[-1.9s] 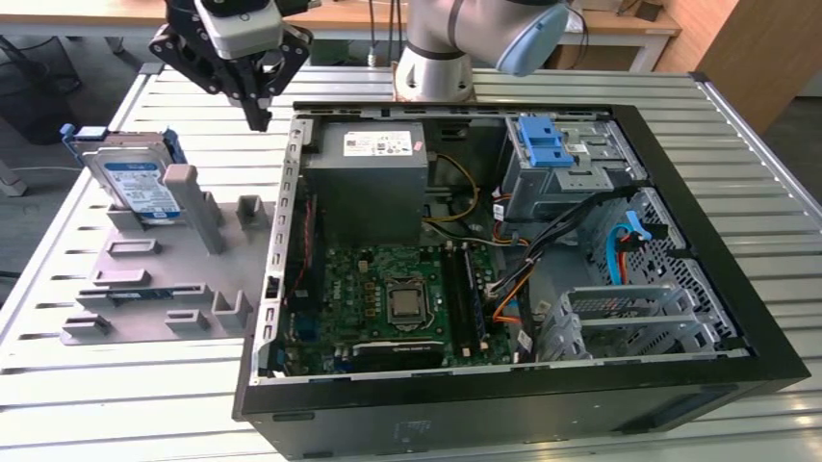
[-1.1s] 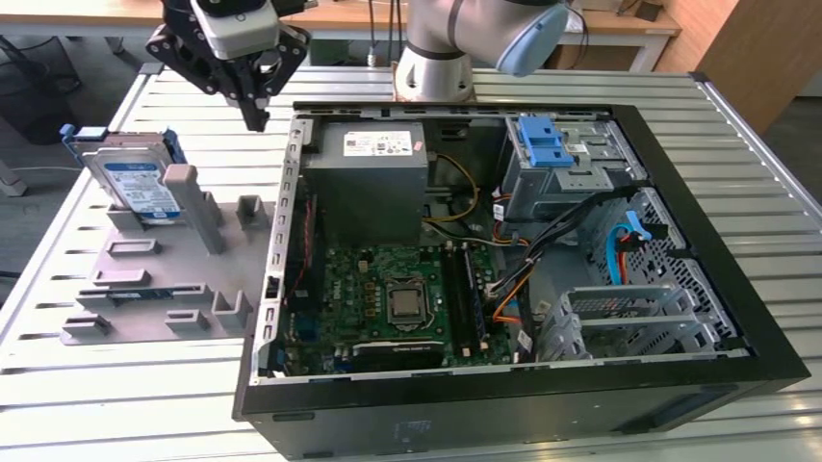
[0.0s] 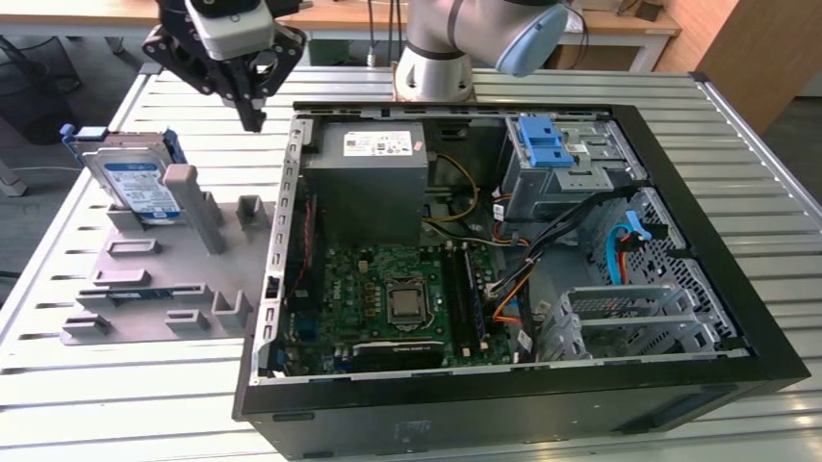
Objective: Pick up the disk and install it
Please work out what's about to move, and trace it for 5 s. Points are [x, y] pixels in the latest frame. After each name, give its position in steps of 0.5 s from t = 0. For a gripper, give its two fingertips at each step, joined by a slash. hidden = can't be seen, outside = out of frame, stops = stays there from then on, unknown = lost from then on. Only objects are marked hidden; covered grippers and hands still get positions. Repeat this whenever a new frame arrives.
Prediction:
gripper: [258, 130]/[257, 130] [257, 130]/[256, 130] [255, 131]/[254, 131] [252, 131]/[251, 131] [248, 131]/[248, 131] [246, 131]/[246, 131] [244, 132]/[244, 132] [242, 132]/[242, 132] stops

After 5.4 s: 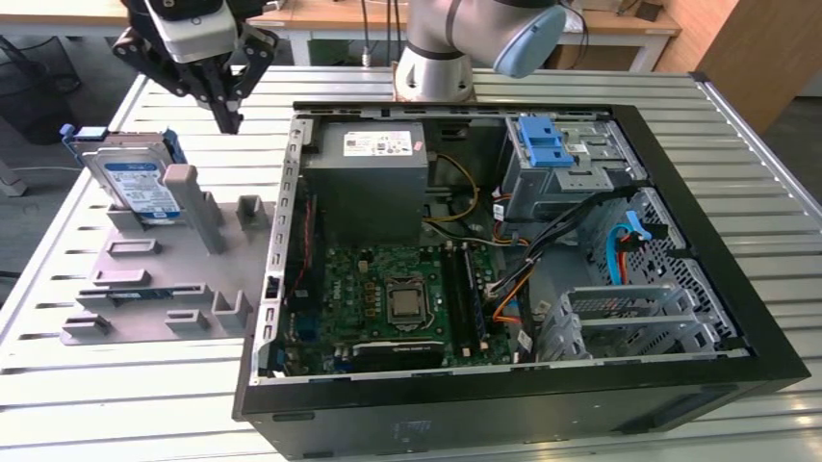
gripper: [235, 132]/[234, 132] [233, 132]/[232, 132] [231, 133]/[231, 133] [230, 133]/[229, 133] [228, 133]/[228, 133] [227, 134]/[226, 134] [225, 134]/[224, 134] [211, 132]/[211, 132] [199, 129]/[198, 129] [188, 126]/[187, 126] [177, 123]/[177, 123]

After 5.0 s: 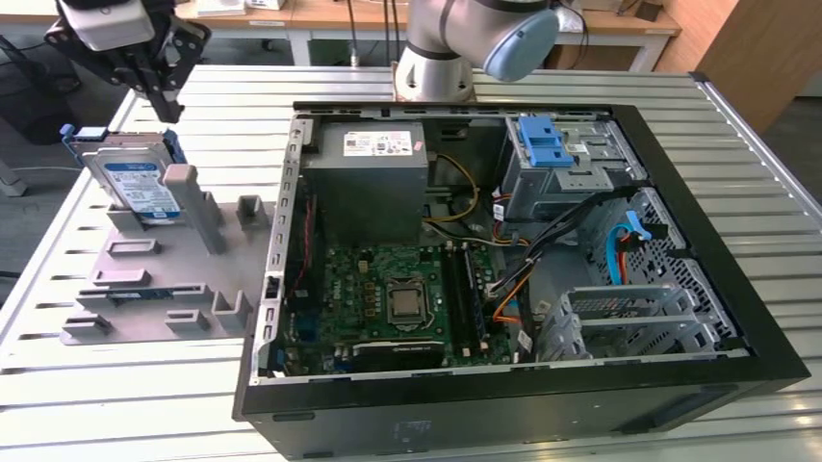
gripper: [177, 123]/[177, 123] [166, 121]/[165, 121] [157, 119]/[156, 119] [150, 117]/[150, 117] [141, 117]/[141, 117] [129, 116]/[128, 116] [111, 118]/[110, 118] [96, 120]/[96, 120] [94, 120]/[93, 120] [79, 121]/[79, 121] [78, 121]/[78, 121]

